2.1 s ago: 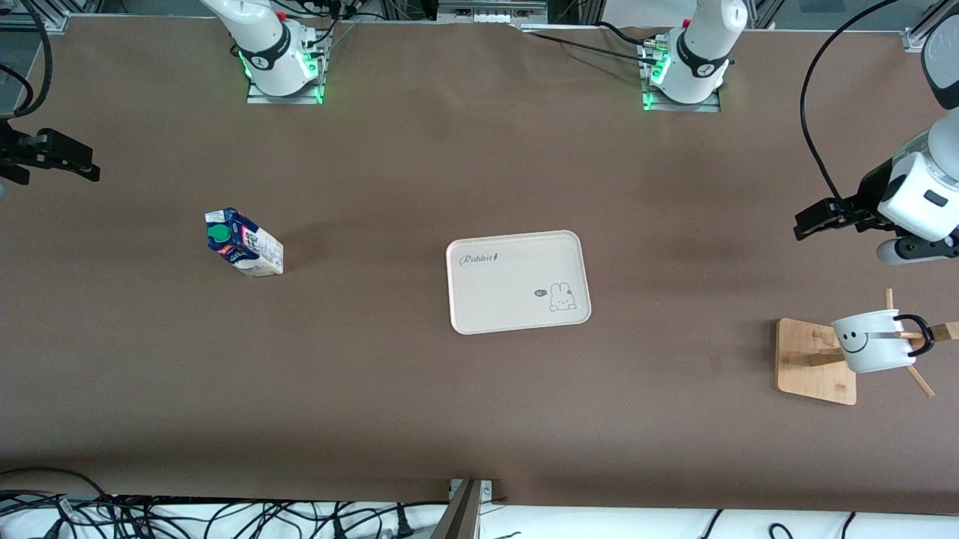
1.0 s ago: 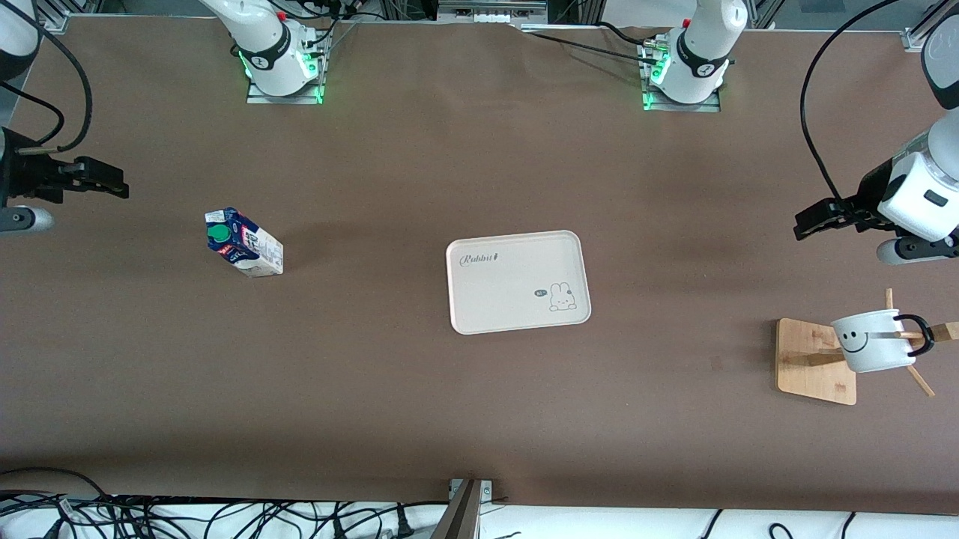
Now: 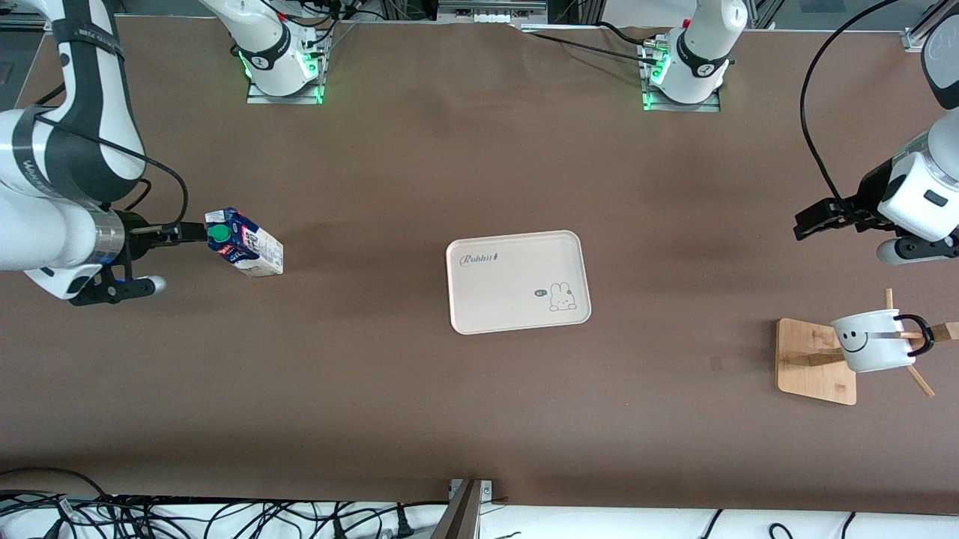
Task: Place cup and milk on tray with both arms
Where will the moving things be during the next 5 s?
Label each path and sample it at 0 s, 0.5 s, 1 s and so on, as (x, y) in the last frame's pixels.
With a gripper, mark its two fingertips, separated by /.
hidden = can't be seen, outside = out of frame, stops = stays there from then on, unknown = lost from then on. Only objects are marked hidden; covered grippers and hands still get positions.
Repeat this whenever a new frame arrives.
robot's left gripper: (797, 235)/(853, 228) (797, 235)/(853, 228) (797, 235)/(852, 228) (798, 235)/(854, 228) (795, 256)/(849, 249) (810, 275)/(864, 268) (791, 290)/(843, 284) (794, 292)/(848, 289) (790, 306)/(843, 304) (788, 311)/(842, 311) (802, 321)/(857, 321)
robot's right gripper: (154, 242)/(202, 236) (173, 247)/(219, 241) (181, 249)/(226, 243) (194, 249)/(238, 243) (196, 249)/(240, 243) (203, 250)/(246, 245) (200, 234)/(243, 228) (199, 228)/(242, 223) (211, 227)/(237, 224) (209, 230)/(232, 227) (195, 230)/(220, 227)

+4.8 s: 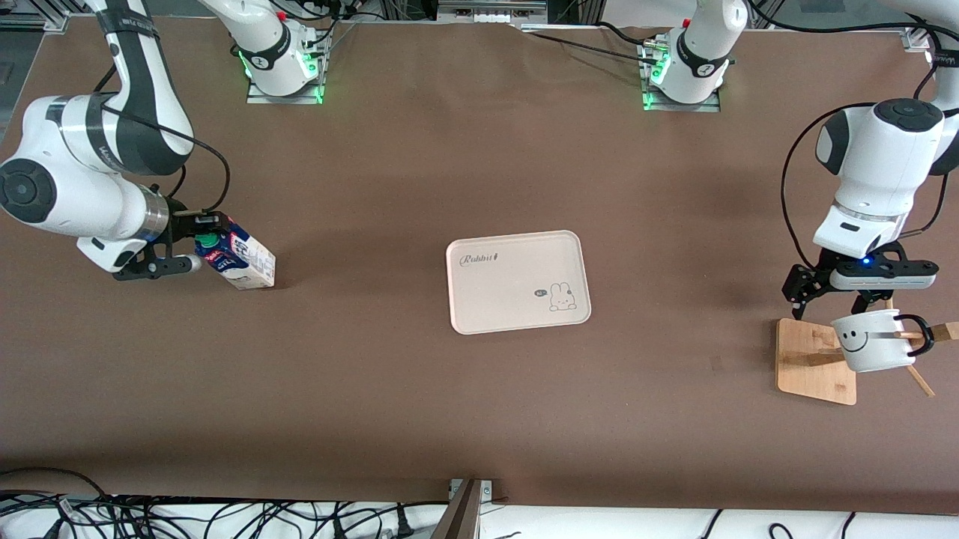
blue and white milk carton: (237, 255) (267, 241) (339, 237) (409, 254) (456, 259) (476, 268) stops
white smiley mug: (878, 340) (878, 341) (878, 344) (879, 345) (885, 348) (888, 352) (875, 350) (821, 330) (767, 310) (719, 291) (685, 273)
robot's left gripper: (797, 318)/(852, 318) (810, 324)/(860, 324) (824, 329)/(849, 329) (829, 329)/(857, 328) (842, 330)/(859, 329) (844, 330)/(848, 330) (834, 331)/(838, 331) (812, 331)/(816, 332) (741, 305)/(744, 305) (708, 249)/(711, 249) (684, 215)/(687, 216)
robot's right gripper: (199, 233)/(223, 230) (223, 226)/(247, 221) (294, 216)/(321, 210) (382, 240)/(409, 234) (444, 237)/(470, 235) (457, 250)/(483, 249) (468, 259)/(492, 259) (466, 263)/(490, 262) (462, 263)/(491, 261) (449, 257)/(496, 255) (380, 235)/(433, 238)

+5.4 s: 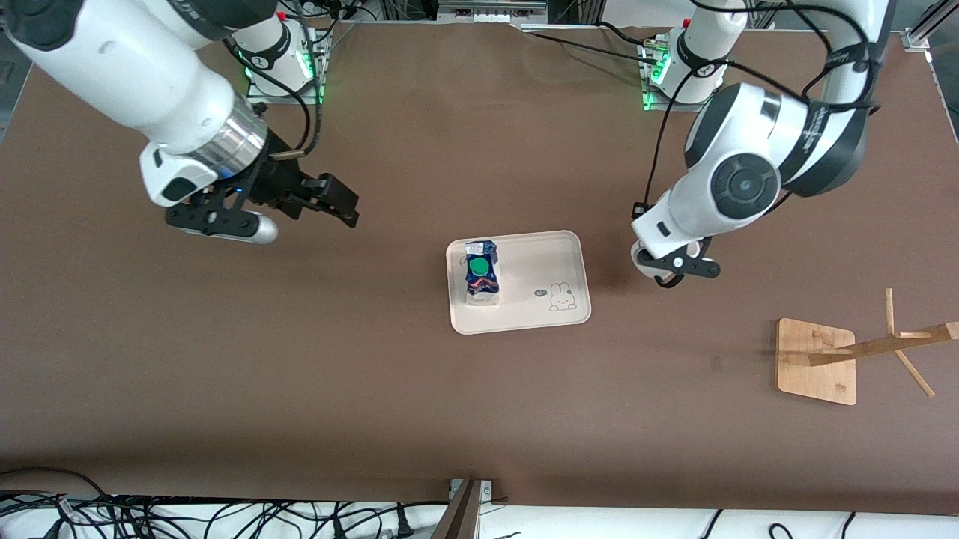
white smiley mug: (655, 258) hidden hidden (571, 255) (566, 253) stops
robot's left gripper: (654, 222)/(657, 223) (595, 225)/(598, 225) (560, 232)/(563, 231) (551, 253)/(553, 251) (543, 251)/(545, 250) (545, 241)/(548, 240) (546, 241)/(549, 239) (537, 249)/(554, 242) (551, 273)/(591, 252) (661, 233)/(712, 222) (748, 189)/(806, 191)
robot's right gripper: (297, 215)/(350, 223) (200, 240)/(253, 245) (110, 237)/(168, 239) (62, 225)/(129, 229) (27, 215)/(93, 215) (20, 189)/(84, 182) (29, 177)/(92, 172) (29, 173)/(92, 168) (23, 164)/(88, 159) (36, 166)/(98, 160) (29, 167)/(96, 162)

